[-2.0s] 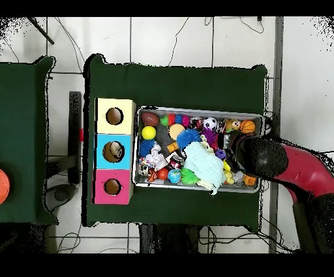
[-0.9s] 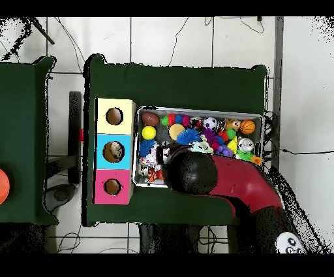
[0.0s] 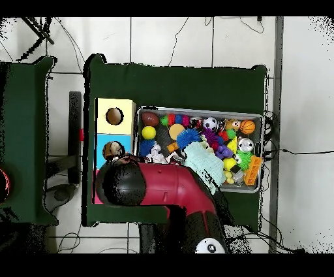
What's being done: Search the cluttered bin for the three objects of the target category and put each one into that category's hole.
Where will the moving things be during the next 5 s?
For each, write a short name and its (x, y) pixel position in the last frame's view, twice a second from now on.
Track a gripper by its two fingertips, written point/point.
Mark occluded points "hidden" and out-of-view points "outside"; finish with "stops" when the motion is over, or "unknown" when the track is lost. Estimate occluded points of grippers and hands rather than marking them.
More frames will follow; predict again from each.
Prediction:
gripper: (132, 157)/(135, 157) (113, 163)/(116, 163) (116, 164)/(119, 165) (119, 160)/(122, 161) (111, 156)/(113, 157) (106, 155)/(108, 156) (109, 149)/(111, 150) (112, 143)/(117, 144) (112, 140)/(123, 143) (117, 134)/(128, 137) (148, 126)/(158, 131)

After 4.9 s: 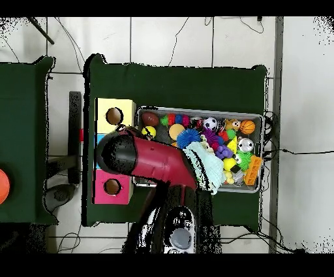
light blue knitted cloth: (204, 165) (204, 165) (204, 165) (204, 165) (203, 165) (199, 164) (190, 158) (182, 156) (178, 155) stops
cream knitted cloth: (206, 168) (206, 168) (206, 168) (206, 168) (206, 168) (204, 168) (197, 162) (189, 156) (186, 153) (183, 149) (182, 148)
blue spiky ball: (188, 139) hidden (188, 139) (188, 139) (188, 139) (188, 139) (182, 136) (173, 133) (171, 132) stops
peach round sponge: (177, 132) hidden (177, 132) (177, 132) (177, 132) (177, 132) (171, 129) (165, 127) stops
small orange toy: (173, 147) hidden (173, 147) (173, 147) (173, 147) (173, 146) (166, 143) (160, 143) (158, 143) hidden hidden
purple spiky toy: (209, 137) (209, 137) (209, 137) (209, 137) (209, 137) (209, 138) (206, 138) (203, 138) stops
pale yellow duck toy: (228, 177) hidden (228, 177) (228, 177) hidden hidden hidden hidden hidden hidden (209, 172)
gripper: (133, 129)/(144, 133) (185, 123)/(195, 130) (221, 134)/(231, 141) (227, 149)/(236, 153) (214, 158)/(223, 161) (206, 158)/(214, 160) (197, 155)/(206, 156) (184, 149)/(194, 150) (182, 146)/(191, 148) (176, 143)/(185, 145) (175, 141)/(185, 143)

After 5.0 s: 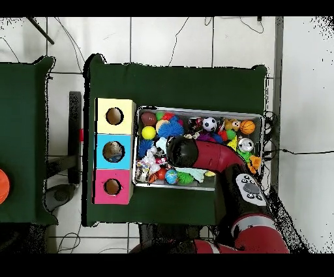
light blue knitted cloth: (178, 156) (179, 154) (178, 150) (178, 148) (178, 148) (181, 150) (184, 151) (186, 152) stops
cream knitted cloth: (182, 147) (177, 143) (168, 131) (165, 125) (167, 123) (175, 123) (178, 122) stops
blue spiky ball: (171, 130) (169, 127) (168, 121) (167, 118) (167, 118) (169, 119) stops
gripper: (175, 141)/(185, 143) (173, 139)/(182, 141) (165, 129)/(174, 131) (161, 124)/(171, 127) (161, 123)/(170, 126) (163, 123)/(173, 127) (186, 129)/(196, 134) (196, 141)/(205, 146) (186, 155)/(195, 159) (179, 158)/(188, 162) (177, 155)/(186, 158)

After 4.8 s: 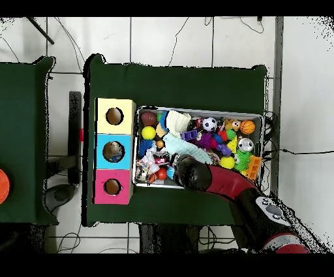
light blue knitted cloth: (187, 151) (191, 151) (194, 152) (196, 153) (196, 153) (196, 153) (196, 153) (193, 153) (190, 153) (188, 153) (185, 152)
gripper: (176, 157)/(185, 160) (181, 155)/(190, 158) (210, 149)/(219, 152) (240, 137)/(250, 141) (239, 137)/(249, 141) (221, 143)/(232, 146) (207, 148)/(217, 150) (192, 150)/(202, 152) (186, 148)/(195, 150) (185, 146)/(194, 147) (183, 146)/(193, 147)

